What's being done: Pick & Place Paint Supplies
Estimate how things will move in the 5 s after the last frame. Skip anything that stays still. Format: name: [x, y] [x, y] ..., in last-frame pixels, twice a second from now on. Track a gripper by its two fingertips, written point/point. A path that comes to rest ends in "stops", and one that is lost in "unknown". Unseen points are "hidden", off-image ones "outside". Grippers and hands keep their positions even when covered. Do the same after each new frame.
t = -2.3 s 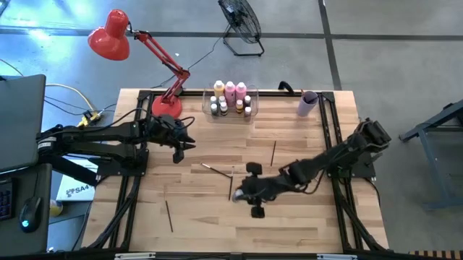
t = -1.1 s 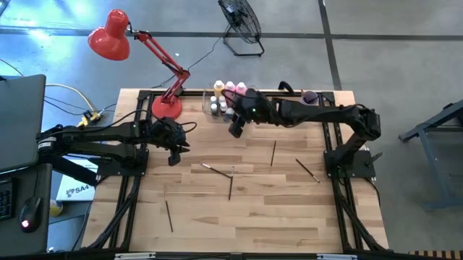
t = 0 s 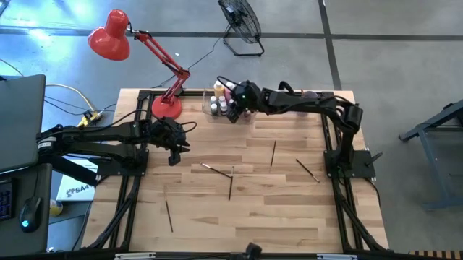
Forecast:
robot's right gripper: [229, 104]/[232, 100] [229, 108]/[232, 105] [228, 110]/[232, 106] [228, 110]/[232, 105] [230, 117]/[233, 111] [250, 152]/[252, 145] [263, 158]/[269, 153] [285, 166]/[292, 161] [313, 181]/[319, 176] [313, 179]/[314, 177] [311, 173]/[311, 173]

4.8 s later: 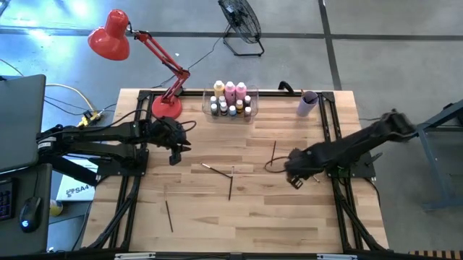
robot's right gripper: [303, 172]/[303, 172] [312, 178]/[312, 177] [317, 182]/[317, 182] [316, 183]/[316, 183] [304, 174]/[304, 174] [307, 165]/[307, 165] [310, 164]/[310, 164] [315, 169]/[315, 169] [309, 176]/[309, 176] [280, 182]/[281, 182] [267, 179]/[267, 179]

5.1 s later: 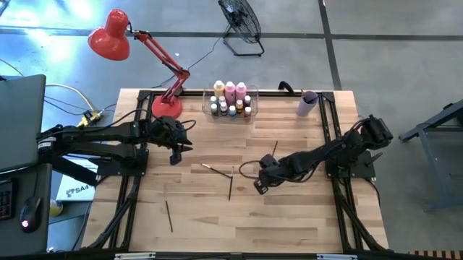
robot's right gripper: [263, 180]/[263, 180] [253, 170]/[253, 170] [250, 165]/[250, 165] [249, 163]/[249, 163] [248, 163]/[248, 163] [241, 157]/[241, 157] [241, 157]/[241, 157] [241, 175]/[241, 175] [250, 172]/[250, 172] [255, 176]/[255, 176] [258, 178]/[256, 171]

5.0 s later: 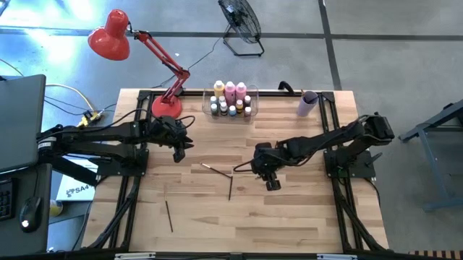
dark paintbrush with silver ferrule: [268, 171] [268, 172] hidden hidden hidden hidden [263, 155] [268, 141] [274, 125] [274, 147] [273, 169]
thin dark paintbrush: hidden [273, 155] [273, 155] [273, 155] [273, 155] hidden hidden hidden [263, 151] [258, 149] [253, 147]
robot's right gripper: [258, 178]/[256, 171] [257, 178]/[256, 172] [256, 182]/[254, 176] [255, 184]/[254, 178] [255, 181]/[255, 181] [257, 178]/[257, 178] [257, 161]/[257, 161] [266, 138]/[266, 138] [274, 122]/[274, 122] [276, 117]/[276, 117] [267, 147]/[267, 147]

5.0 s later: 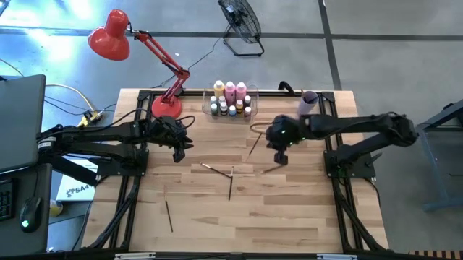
dark paintbrush with silver ferrule: [273, 169] [283, 188] [294, 206] [295, 218] [285, 221] [276, 223] [269, 225] [265, 225] stops
robot's left gripper: [192, 142]/[194, 146] [192, 143]/[193, 146] [192, 142]/[193, 146] [190, 144]/[192, 148] [190, 146]/[191, 149] [191, 145]/[192, 149] [195, 143]/[196, 146] [202, 153]/[202, 157] [215, 189]/[215, 189] [240, 214]/[240, 215] [258, 222]/[258, 222]
robot's right gripper: [267, 147]/[267, 147] [291, 185]/[291, 184] [298, 211]/[298, 211] [306, 218]/[306, 218] [288, 217]/[288, 217] [289, 223]/[289, 223] [276, 209]/[276, 209] [269, 201]/[269, 201] [266, 200]/[266, 200] [264, 196]/[264, 196] [270, 192]/[270, 192]

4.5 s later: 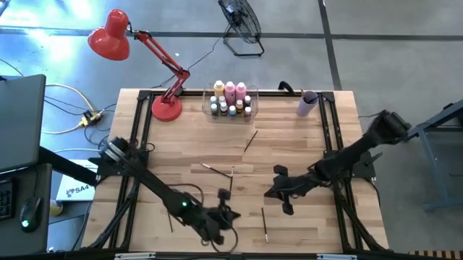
dark paintbrush with silver ferrule: [265, 225] [265, 225] [265, 225] [265, 225] [265, 225] [265, 225] [265, 225] [265, 225] [264, 225] [270, 213] [276, 201]
robot's left gripper: [240, 214]/[240, 215] [258, 222]/[258, 222] [261, 223]/[261, 223] [260, 221]/[260, 221] [260, 219]/[260, 219] [258, 214]/[258, 214] stops
robot's right gripper: [264, 196]/[264, 196] [270, 192]/[270, 192] [271, 192]/[271, 192] [272, 195]/[272, 195] [271, 223]/[271, 223] [266, 234]/[266, 234] [265, 243]/[265, 243] [265, 246]/[265, 246] [267, 239]/[267, 239] [273, 224]/[273, 224] [285, 212]/[285, 212]

